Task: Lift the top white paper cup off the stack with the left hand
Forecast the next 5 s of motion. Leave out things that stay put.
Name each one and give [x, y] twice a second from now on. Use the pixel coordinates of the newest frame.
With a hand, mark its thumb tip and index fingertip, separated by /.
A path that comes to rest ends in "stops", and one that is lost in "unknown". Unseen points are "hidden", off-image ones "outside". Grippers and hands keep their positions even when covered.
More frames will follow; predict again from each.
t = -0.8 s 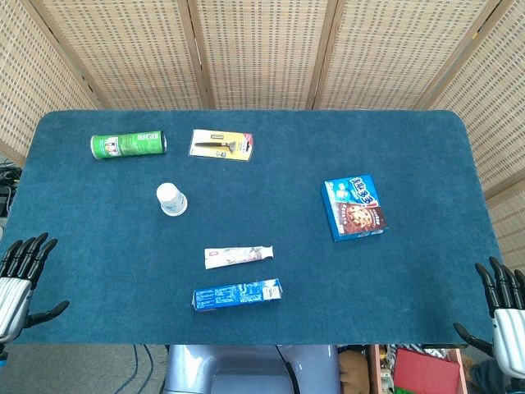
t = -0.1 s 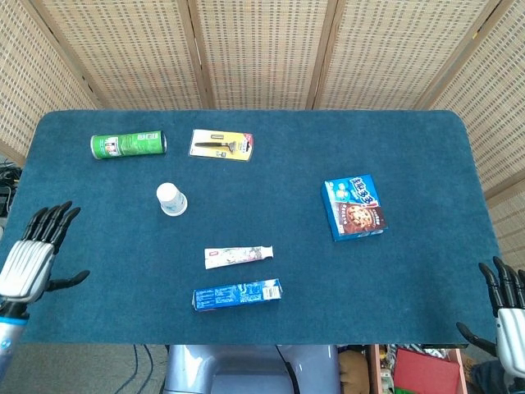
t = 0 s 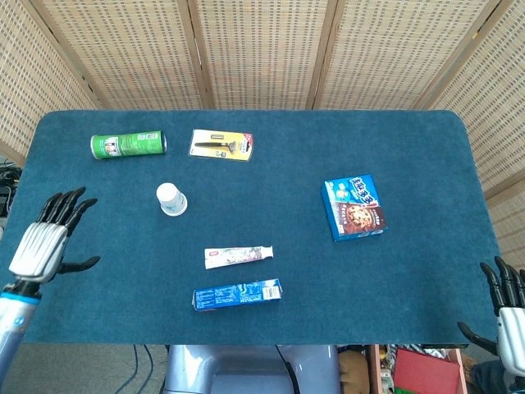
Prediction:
white paper cup: [171, 199] [171, 199] [171, 199] [171, 199] [171, 199] [171, 199] [167, 196] [165, 189] [177, 188] [191, 191] [193, 199]
left hand: [99, 258]/[97, 199] [143, 209]/[147, 173] [154, 210]/[157, 176] [161, 209]/[163, 177] [163, 207]/[164, 179] [163, 205]/[164, 183] [163, 202]/[163, 181] [162, 195]/[162, 173] [174, 194]/[173, 172] [186, 196]/[185, 174] [189, 201]/[188, 176]

